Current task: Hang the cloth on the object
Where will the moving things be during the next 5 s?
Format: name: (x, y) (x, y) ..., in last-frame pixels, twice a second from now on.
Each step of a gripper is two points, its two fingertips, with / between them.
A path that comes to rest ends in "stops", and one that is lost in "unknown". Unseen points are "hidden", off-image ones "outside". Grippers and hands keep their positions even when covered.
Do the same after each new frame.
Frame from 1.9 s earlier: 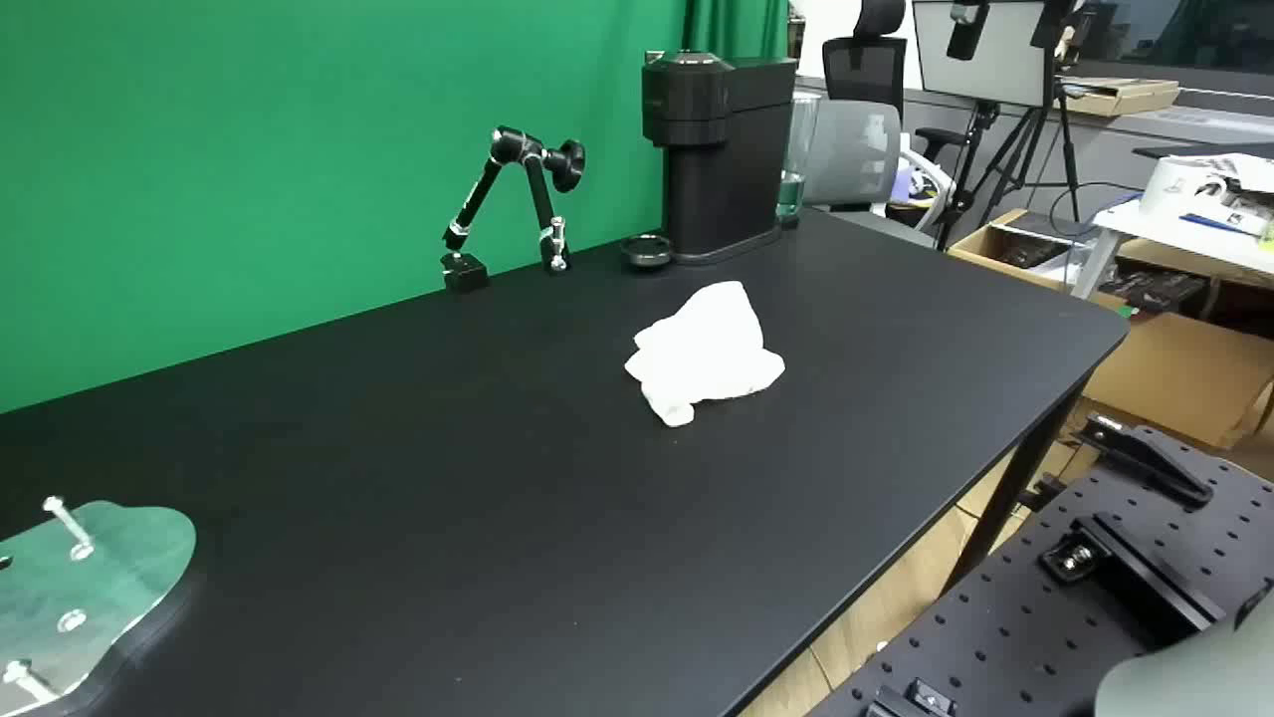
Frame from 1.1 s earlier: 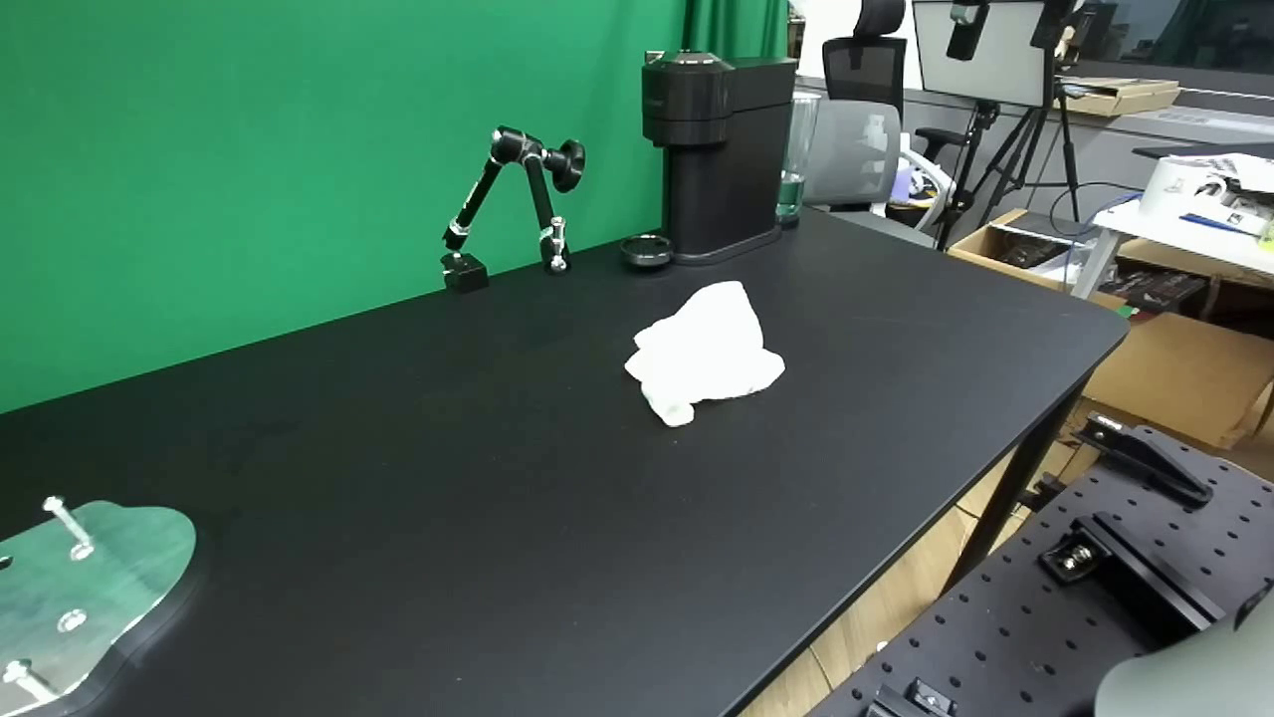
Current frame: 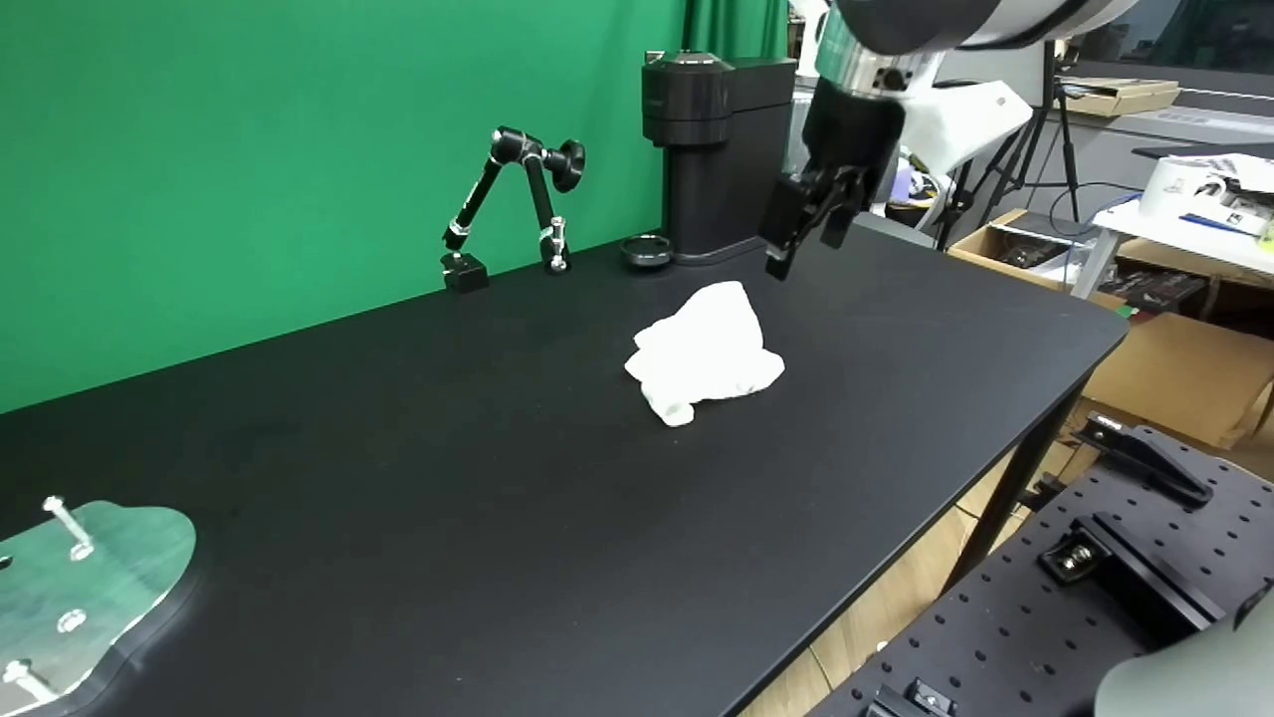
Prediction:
white cloth: (703, 353) (703, 353) (703, 353) (703, 354) (681, 345) (654, 332) (627, 320) (568, 271) (572, 242) (574, 244) (575, 257)
gripper: (825, 241)/(777, 272) (765, 313)/(724, 355) (765, 323)/(725, 365) (745, 302)/(707, 326) (739, 318)/(726, 324) (744, 325)/(743, 326) (639, 271)/(637, 272) (547, 188)/(545, 188) (524, 178)/(521, 178) (511, 217)/(509, 218) (538, 230)/(506, 236)

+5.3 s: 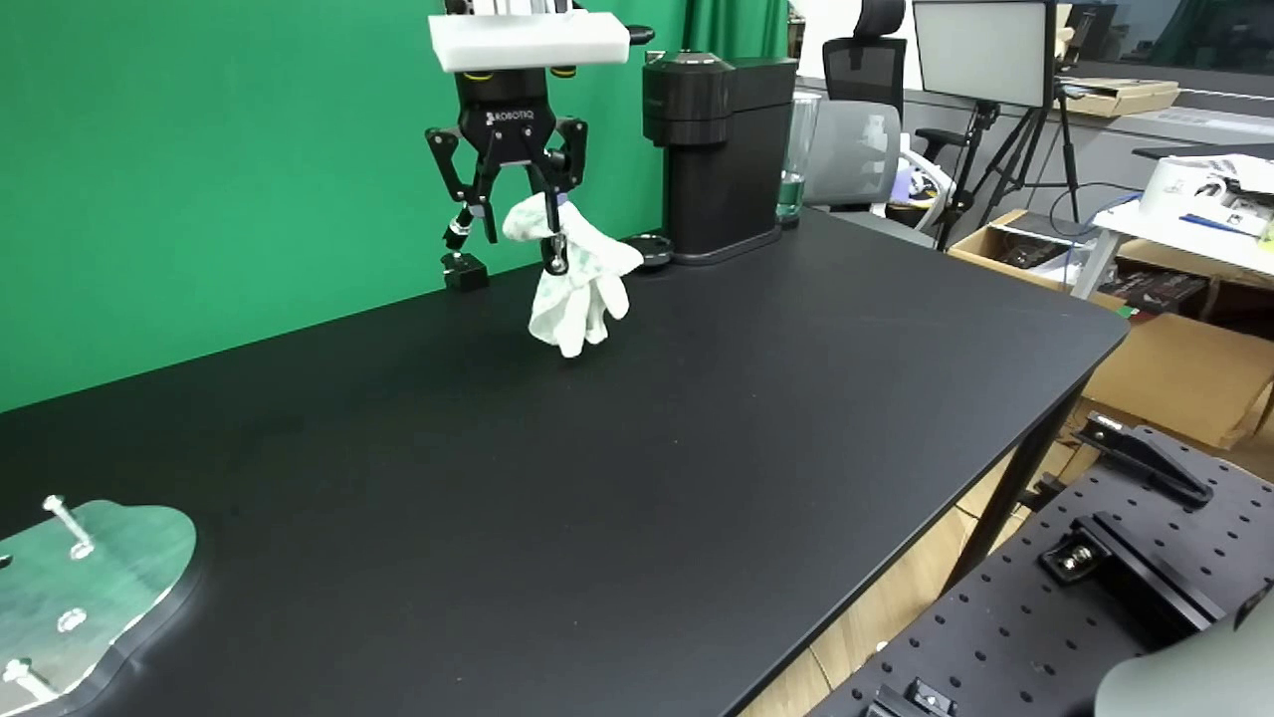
white cloth: (575, 273) (605, 346) (607, 351) (607, 351) (607, 351) (607, 351) (607, 351) (607, 351) (606, 349) (603, 347) (599, 324)
gripper: (552, 228)/(496, 238) (566, 220)/(482, 236) (572, 214)/(492, 236) (575, 216)/(495, 239) (572, 223)/(496, 249) (589, 251)/(525, 283) (654, 290)/(595, 324) (678, 313)/(620, 346) (673, 335)/(619, 367) (652, 345)/(624, 360) (632, 336)/(631, 336)

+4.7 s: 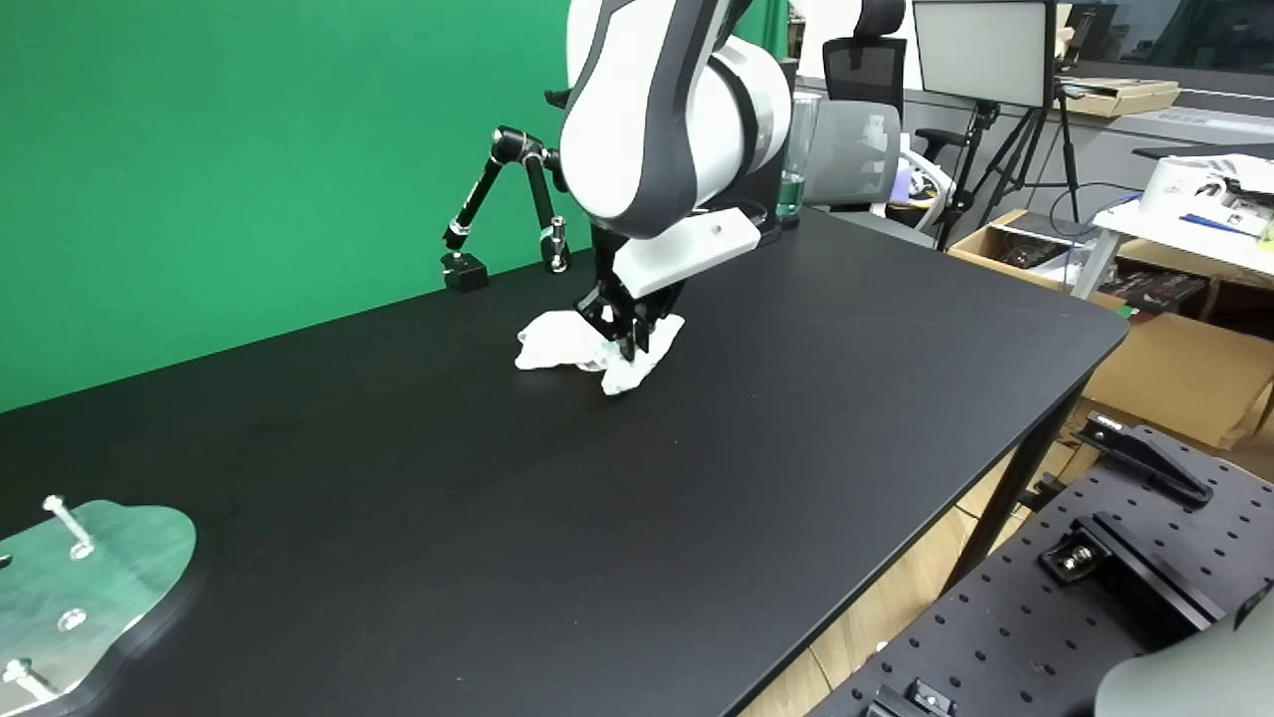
white cloth: (601, 347) (597, 305) (587, 249) (550, 183) (546, 204) (545, 223) (549, 235) (568, 259) (603, 302) (617, 319) (617, 319)
gripper: (641, 346)/(629, 353) (615, 290)/(613, 291) (570, 180)/(568, 180) (523, 125)/(521, 125) (523, 158)/(521, 159) (529, 201)/(527, 201) (536, 223)/(529, 225) (545, 192)/(494, 206) (552, 150)/(469, 174) (612, 167)/(534, 192) (695, 192)/(623, 206)

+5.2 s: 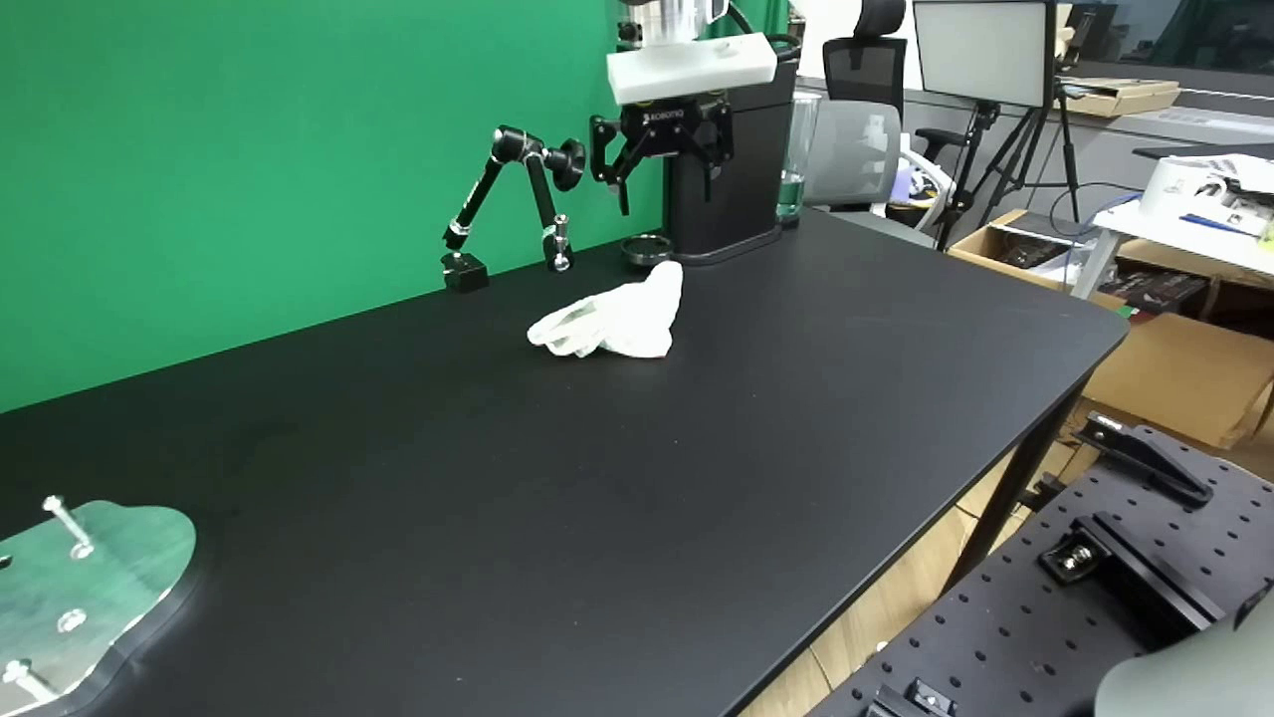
white cloth: (617, 319) (617, 319) (617, 319) (617, 319) (618, 320) (619, 321) (619, 321) (618, 322) (616, 324) (614, 320) (606, 277)
gripper: (700, 195)/(628, 209) (714, 235)/(644, 247) (711, 268)/(646, 274) (709, 285)/(648, 288) (694, 289)/(666, 290) (678, 294)/(678, 294) (687, 302)/(660, 303) (697, 307)/(648, 308) (681, 320)/(667, 321) (669, 305)/(667, 305) (629, 225)/(628, 225)

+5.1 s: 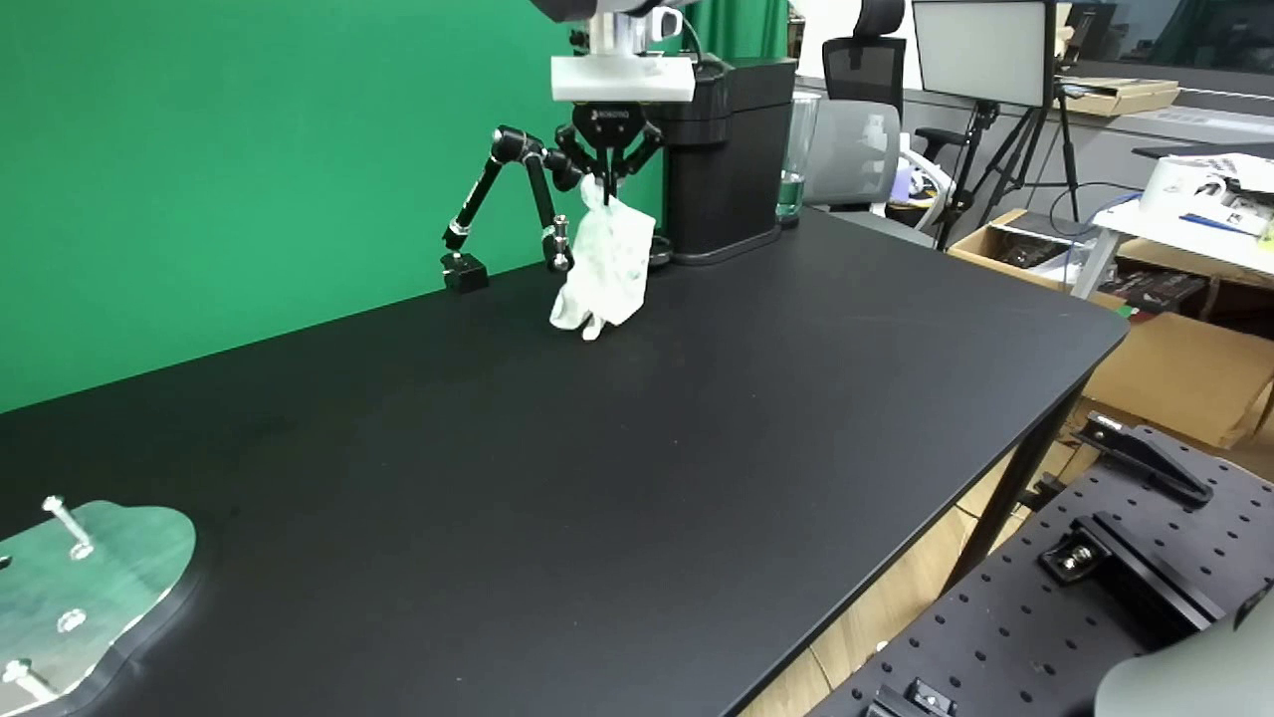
white cloth: (603, 263) (574, 248) (545, 233) (527, 227) (524, 227) (535, 232) (553, 241) (564, 254) (579, 286) (607, 328) (619, 335)
gripper: (612, 201)/(611, 201) (542, 173)/(541, 173) (490, 217)/(488, 217) (470, 240)/(469, 241) (471, 241)/(470, 241) (492, 233)/(490, 233) (528, 234)/(488, 241) (549, 219)/(473, 236) (562, 213)/(488, 230) (557, 220)/(521, 229) (571, 211)/(550, 217)

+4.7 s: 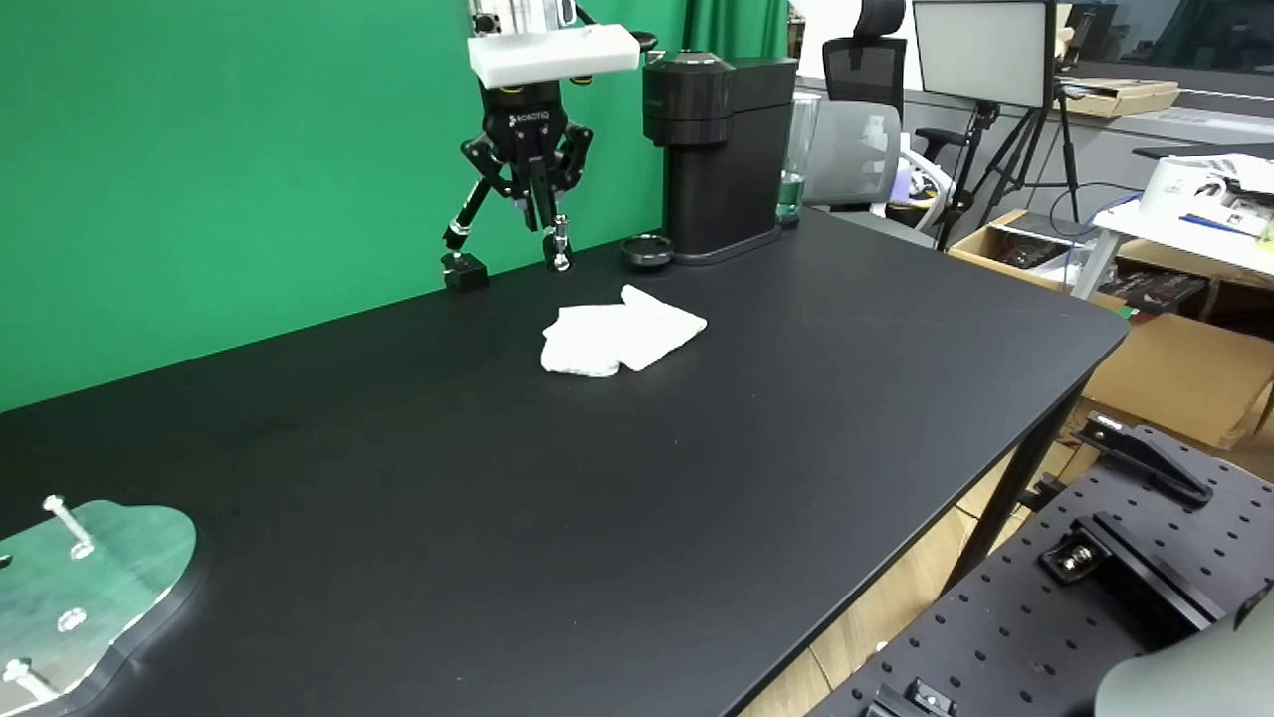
white cloth: (619, 335) (619, 335) (619, 335) (619, 335) (619, 335) (619, 335) (619, 335) (619, 336) (619, 334) (614, 323) (591, 293)
gripper: (552, 222)/(535, 226) (607, 196)/(569, 208) (693, 208)/(631, 230) (699, 227)/(637, 249) (696, 233)/(635, 254) (676, 267)/(622, 288) (669, 288)/(622, 312) (664, 302)/(642, 314) (658, 311)/(657, 311) (650, 268)/(650, 268) (589, 199)/(588, 200)

